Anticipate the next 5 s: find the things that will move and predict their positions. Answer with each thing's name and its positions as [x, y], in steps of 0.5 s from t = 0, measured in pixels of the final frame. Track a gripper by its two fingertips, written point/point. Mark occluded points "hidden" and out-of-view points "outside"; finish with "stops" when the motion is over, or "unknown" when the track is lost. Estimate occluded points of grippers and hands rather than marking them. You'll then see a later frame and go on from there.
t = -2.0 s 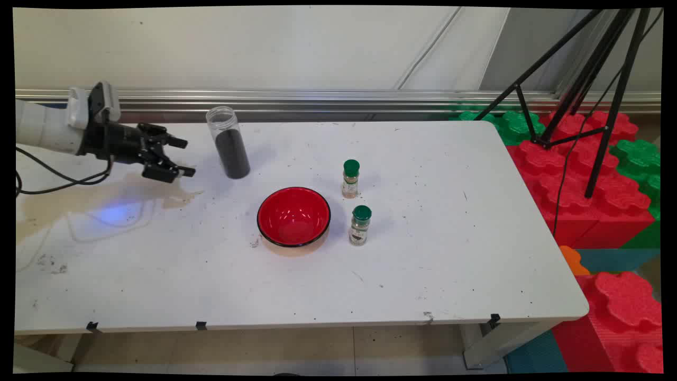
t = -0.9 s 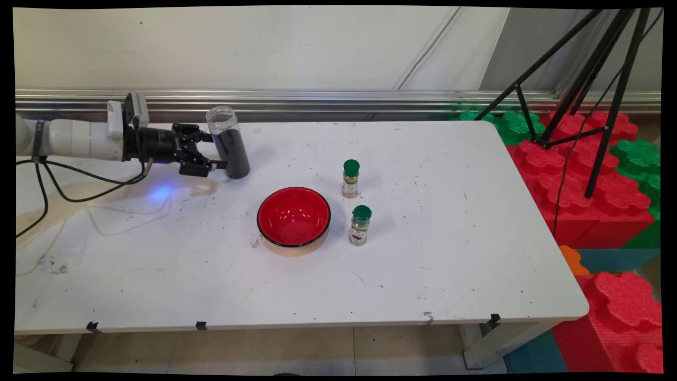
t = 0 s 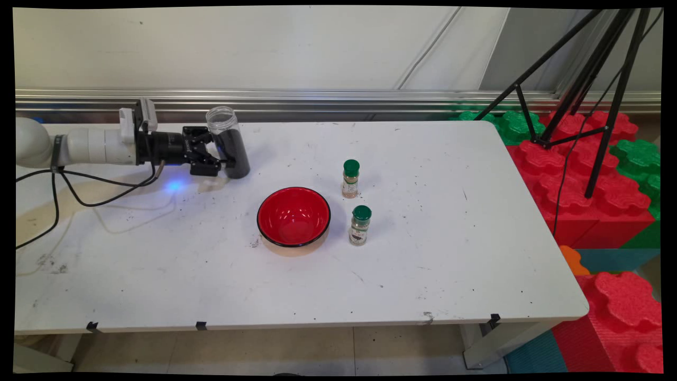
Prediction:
clear jar with dark granules: [228, 143] [230, 141] [234, 138] [237, 135] [241, 132] [247, 130] [257, 126] [266, 122] [271, 132] [277, 141] [280, 149]
black two-finger gripper: [227, 139]/[235, 164] [233, 139]/[241, 161] [238, 138]/[245, 156] [240, 135]/[248, 152] [244, 132]/[252, 149] [250, 130]/[260, 147] [260, 127]/[269, 143] [269, 124]/[276, 140] [276, 129]/[281, 151] [283, 134]/[285, 161] [289, 138]/[288, 169]

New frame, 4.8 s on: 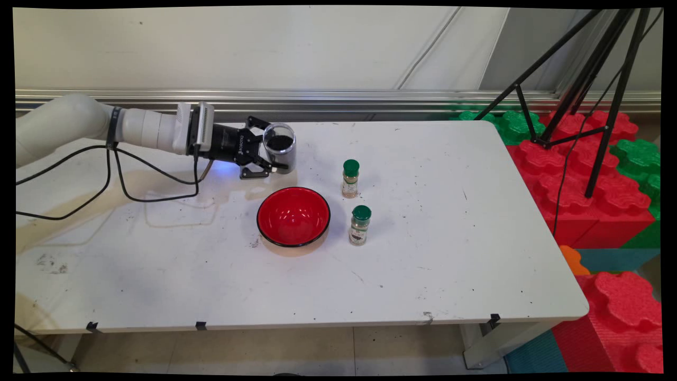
clear jar with dark granules: [280, 147] [279, 153] [279, 159] [281, 162] [284, 162] [285, 162] [288, 160] [290, 157] [292, 155] stops
black two-finger gripper: [288, 137]/[288, 167] [291, 141]/[288, 172] [293, 147]/[288, 175] [295, 148]/[289, 173] [297, 149]/[290, 169] [298, 148]/[291, 164] [299, 146]/[293, 159] [302, 144]/[296, 155] [304, 144]/[298, 152] [306, 144]/[300, 149] [308, 144]/[303, 147]

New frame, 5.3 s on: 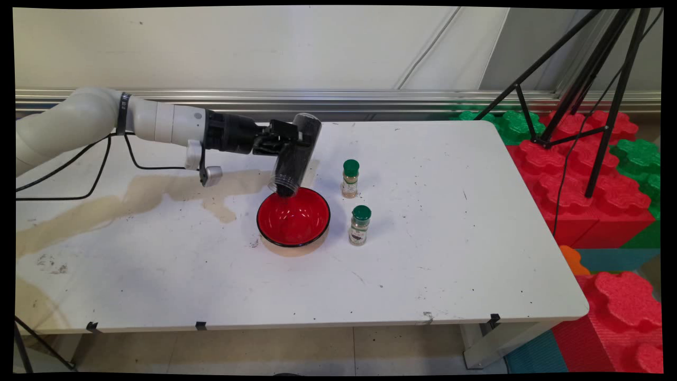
clear jar with dark granules: [297, 153] [298, 152] [298, 152] [299, 151] [299, 151] [300, 150] [299, 149] [296, 148] [293, 149] [290, 148] [288, 143]
black two-finger gripper: [310, 144]/[305, 146] [312, 144]/[306, 144] [312, 145]/[306, 143] [313, 145]/[307, 143] [314, 145]/[307, 142] [314, 145]/[308, 141] [311, 141]/[306, 143] [307, 138]/[301, 146] [305, 135]/[298, 149] [303, 133]/[296, 152] [299, 127]/[293, 151]

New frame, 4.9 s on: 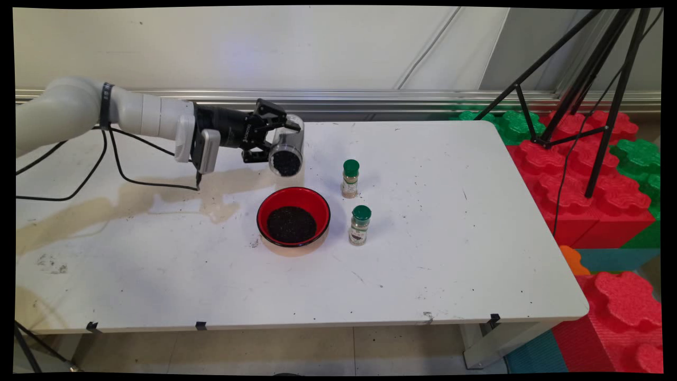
clear jar with dark granules: [288, 145] [289, 131] [290, 112] [292, 99] [294, 91] [297, 94] [300, 111] [303, 127] [304, 134] [304, 138] [305, 141]
black two-finger gripper: [299, 129]/[293, 152] [298, 115]/[294, 144] [298, 104]/[296, 132] [298, 95]/[299, 121] [299, 90]/[303, 112] [301, 97]/[306, 116] [304, 114]/[309, 134] [307, 129]/[312, 147] [308, 135]/[313, 154] [308, 137]/[313, 157] [309, 140]/[313, 161]

